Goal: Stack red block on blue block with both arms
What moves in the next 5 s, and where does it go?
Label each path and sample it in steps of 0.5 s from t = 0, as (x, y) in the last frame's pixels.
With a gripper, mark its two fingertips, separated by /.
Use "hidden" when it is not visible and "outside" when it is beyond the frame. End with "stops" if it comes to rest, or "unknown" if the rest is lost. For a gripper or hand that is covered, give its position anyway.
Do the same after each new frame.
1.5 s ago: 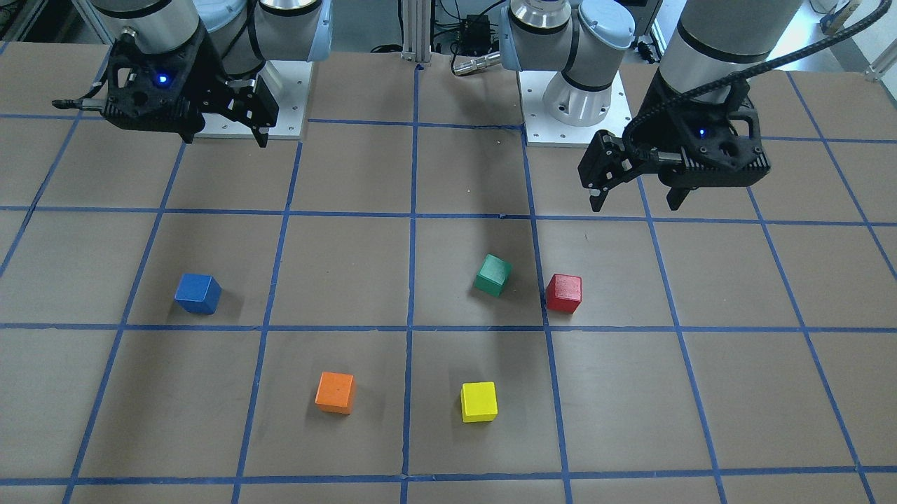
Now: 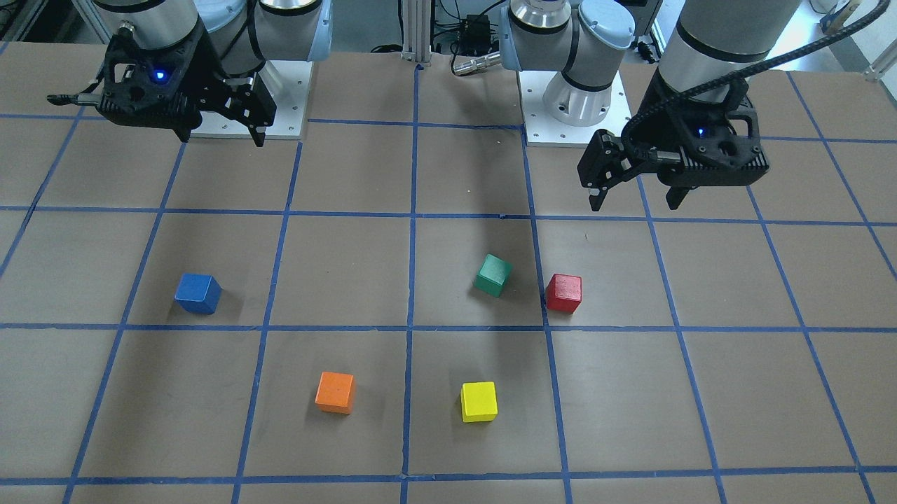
robot's left gripper: (668, 204)/(597, 206) (667, 205)/(597, 207) (668, 205)/(597, 207) (668, 204)/(597, 207) (667, 206)/(596, 208) (670, 205)/(600, 208) (657, 243)/(594, 245) (618, 271)/(566, 272) (597, 281)/(549, 282) (590, 288)/(550, 286) (588, 293)/(560, 291)

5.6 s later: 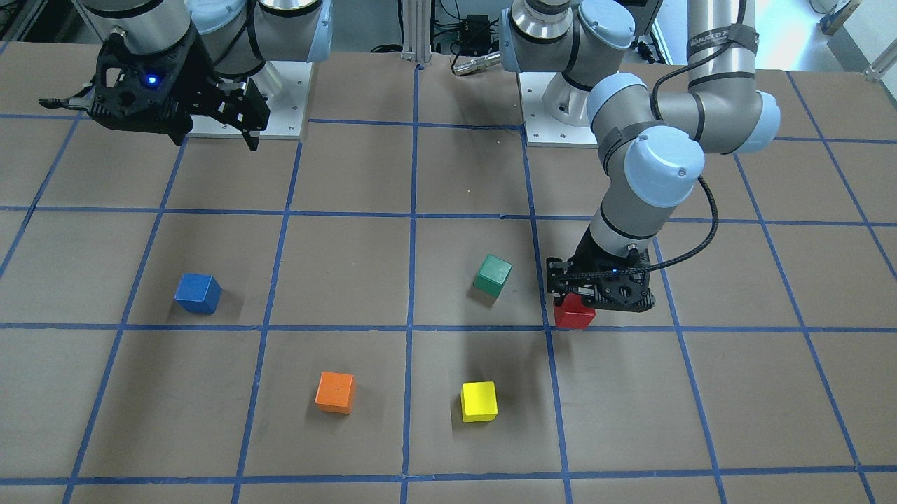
red block: (573, 309) (497, 317) (425, 325) (399, 328) (386, 329) stops
robot's left gripper: (591, 309)/(558, 307) (528, 319)/(494, 318) (442, 318)/(409, 318) (406, 324)/(375, 325) (411, 323)/(365, 323) (458, 325)/(401, 324) (565, 296)/(498, 297) (624, 233)/(551, 237) (653, 227)/(582, 231) (659, 205)/(589, 211) (663, 195)/(593, 201)
robot's right gripper: (243, 148)/(175, 142) (235, 149)/(167, 142) (234, 150)/(167, 142) (234, 152)/(167, 144) (239, 155)/(173, 148) (242, 155)/(177, 148) (266, 190)/(201, 185) (344, 246)/(280, 245) (397, 284)/(339, 278) (409, 303)/(354, 297) (410, 315)/(358, 309)

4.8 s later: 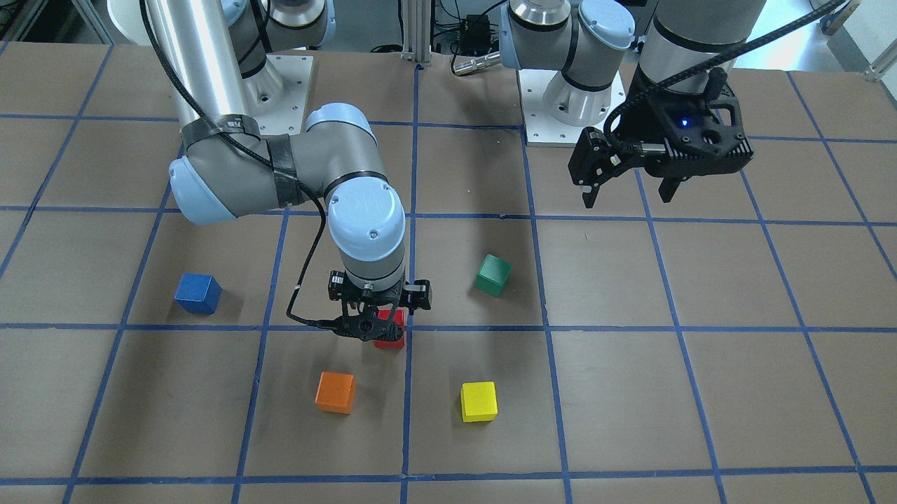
red block: (388, 329) (388, 329) (388, 329) (387, 328) (385, 328) (377, 326) (313, 307) (248, 289) (190, 273) (183, 277) (181, 278)
robot's right gripper: (408, 308)/(356, 302) (412, 322)/(360, 317) (411, 324)/(362, 319) (410, 326)/(364, 322) (408, 329)/(378, 326) (392, 311)/(361, 308) (326, 283)/(293, 280) (248, 272)/(214, 271) (199, 272)/(165, 273) stops

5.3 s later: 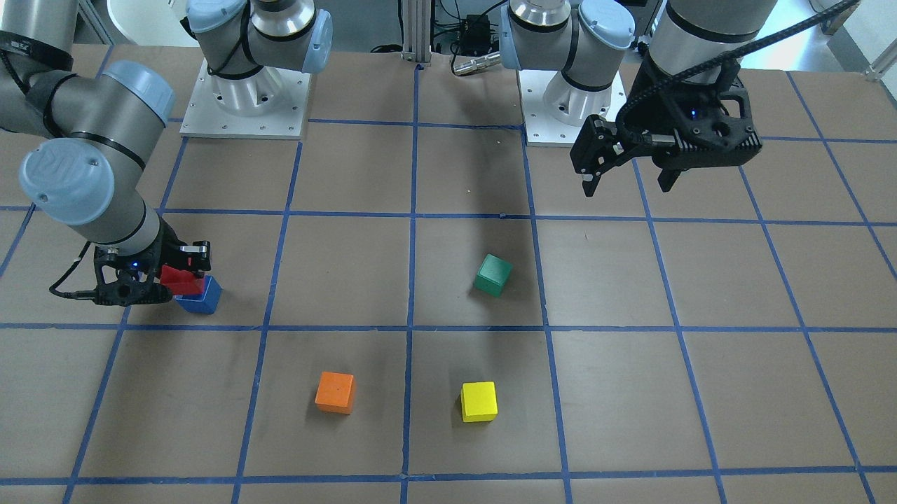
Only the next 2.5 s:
robot's right gripper: (199, 273)/(165, 274) (200, 273)/(166, 274) (207, 271)/(156, 274) (199, 253)/(139, 255) (183, 180)/(114, 181) (227, 151)/(157, 146)

